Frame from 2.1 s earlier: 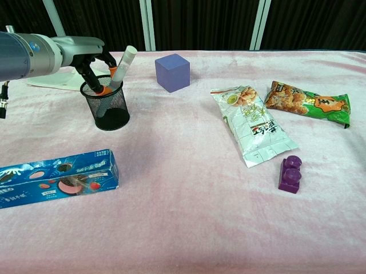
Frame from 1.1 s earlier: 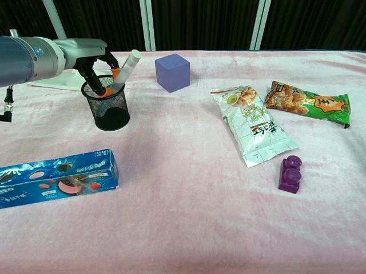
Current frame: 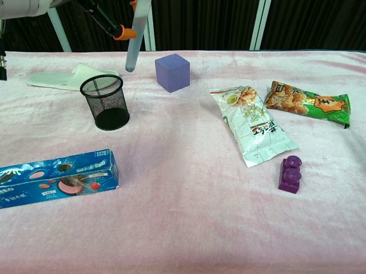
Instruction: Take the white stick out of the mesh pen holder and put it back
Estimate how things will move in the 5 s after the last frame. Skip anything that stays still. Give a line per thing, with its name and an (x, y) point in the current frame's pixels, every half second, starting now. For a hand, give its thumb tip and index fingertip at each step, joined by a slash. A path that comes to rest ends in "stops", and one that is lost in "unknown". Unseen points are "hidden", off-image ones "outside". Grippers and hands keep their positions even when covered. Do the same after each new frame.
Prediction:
white translucent capped tube: (139, 29) (169, 31) (186, 33) (193, 28) (126, 34) (153, 13) hidden (111, 39) (138, 20) hidden (126, 9)
robot hand with orange fingertips: (137, 34)/(137, 13) (162, 46)/(166, 25) (185, 42)/(182, 19) outside (125, 53)/(126, 24) (152, 10)/(151, 0) outside (110, 54)/(109, 24) (136, 18)/(134, 5) outside outside

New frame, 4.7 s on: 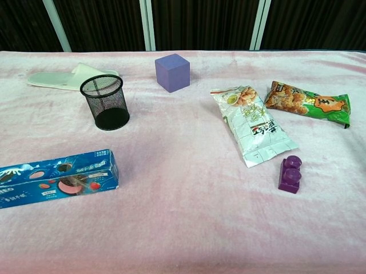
white translucent capped tube: hidden (126, 9) (113, 11) (100, 16) (86, 27) (87, 39) (100, 61) (107, 74) (113, 79) (117, 81) (117, 82)
robot hand with orange fingertips: outside outside outside (99, 24)/(98, 2) (86, 35)/(83, 11) (89, 54)/(85, 32) (98, 76)/(99, 58) (105, 86)/(105, 71) (105, 86)/(110, 74) (94, 69)/(105, 53) (78, 45)/(93, 19)

